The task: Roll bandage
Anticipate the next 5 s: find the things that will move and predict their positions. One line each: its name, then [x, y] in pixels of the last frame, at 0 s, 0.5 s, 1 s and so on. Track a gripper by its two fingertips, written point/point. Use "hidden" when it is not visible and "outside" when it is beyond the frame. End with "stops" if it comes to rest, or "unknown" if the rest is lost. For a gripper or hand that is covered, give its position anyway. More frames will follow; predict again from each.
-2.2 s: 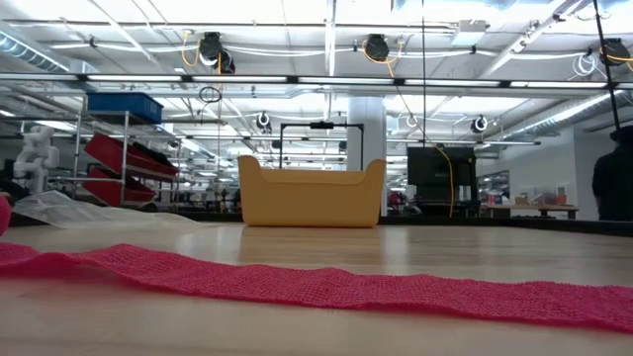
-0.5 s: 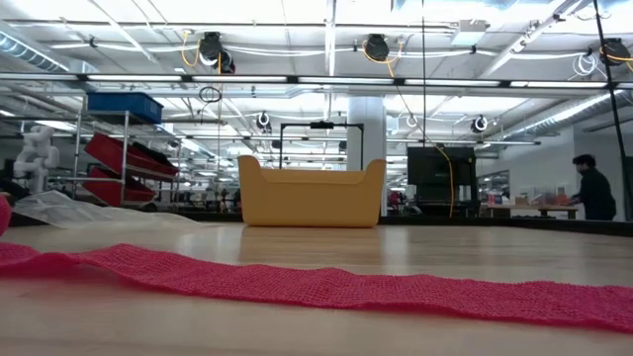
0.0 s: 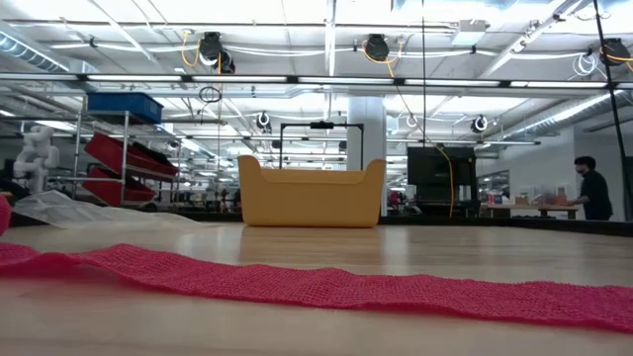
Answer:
dark green bandage roll: hidden hidden hidden hidden [497, 162] [511, 184] [525, 205] [536, 217] stops
right gripper: outside outside outside outside [499, 164]/[486, 155] [513, 184]/[501, 177] [527, 204]/[515, 199] [540, 213]/[526, 208] [522, 170]/[509, 167] outside outside

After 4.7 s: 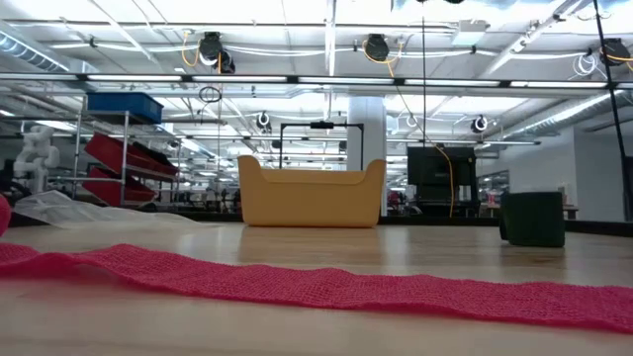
clear plastic zip bag: [107, 214] [107, 214] [107, 214] [108, 214] [109, 214] [167, 216] [235, 156] hidden hidden hidden hidden
left gripper: outside outside [190, 196]/[182, 190] [183, 212]/[177, 207] [176, 228]/[171, 225] [195, 220]/[190, 219] [229, 88]/[224, 90] outside outside outside outside

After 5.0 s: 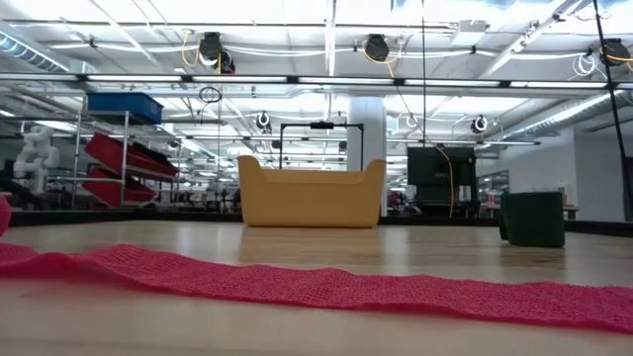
clear plastic zip bag: hidden hidden hidden [191, 13] [226, 39] [233, 53] [233, 63] [233, 59] [243, 51] [247, 65] [250, 84]
right gripper: outside outside outside outside [399, 13]/[392, 6] [395, 24]/[388, 17] [390, 37]/[384, 30] [382, 36]/[375, 28] outside outside outside

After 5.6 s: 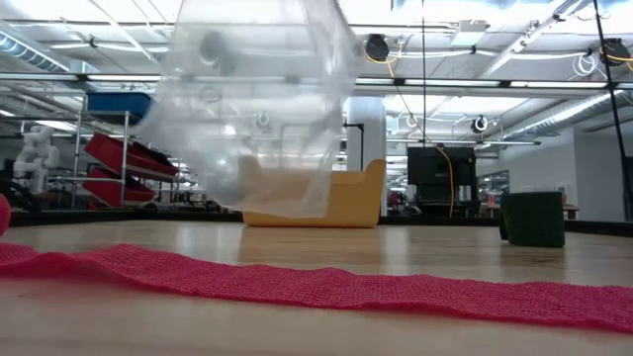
clear plastic zip bag: [253, 107] [262, 112] [261, 113] [260, 113] [259, 113] [307, 111] [409, 63] [538, 33] [594, 25] [586, 24] [579, 30]

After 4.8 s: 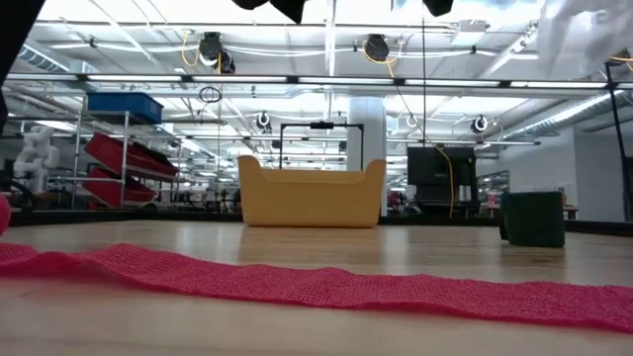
clear plastic zip bag: [586, 28] [575, 34] [580, 40] [533, 40] [420, 61] [511, 109] [453, 114] [358, 107] [263, 101] [272, 103] [280, 105]
right gripper: [439, 15]/[433, 14] outside outside outside [430, 38]/[421, 36] [390, 38]/[383, 35] [398, 32]/[392, 29] [419, 26]/[413, 21] [439, 19]/[433, 14] outside outside

